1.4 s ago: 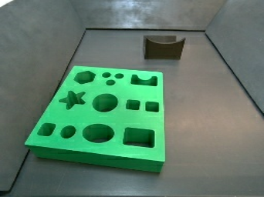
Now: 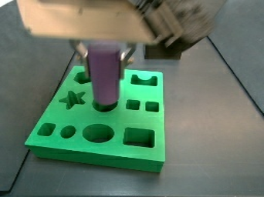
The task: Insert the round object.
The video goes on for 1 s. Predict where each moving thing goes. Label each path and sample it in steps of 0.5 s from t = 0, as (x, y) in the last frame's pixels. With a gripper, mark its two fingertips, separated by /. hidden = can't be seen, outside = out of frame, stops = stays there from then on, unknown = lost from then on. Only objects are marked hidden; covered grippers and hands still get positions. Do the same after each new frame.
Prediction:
purple cylinder: (105, 73) (104, 83) (95, 90)
green shape-sorting block: (101, 118) (102, 118) (92, 116)
robot gripper: (87, 77)/(122, 79) (88, 87)/(120, 89) (80, 93)/(110, 95)

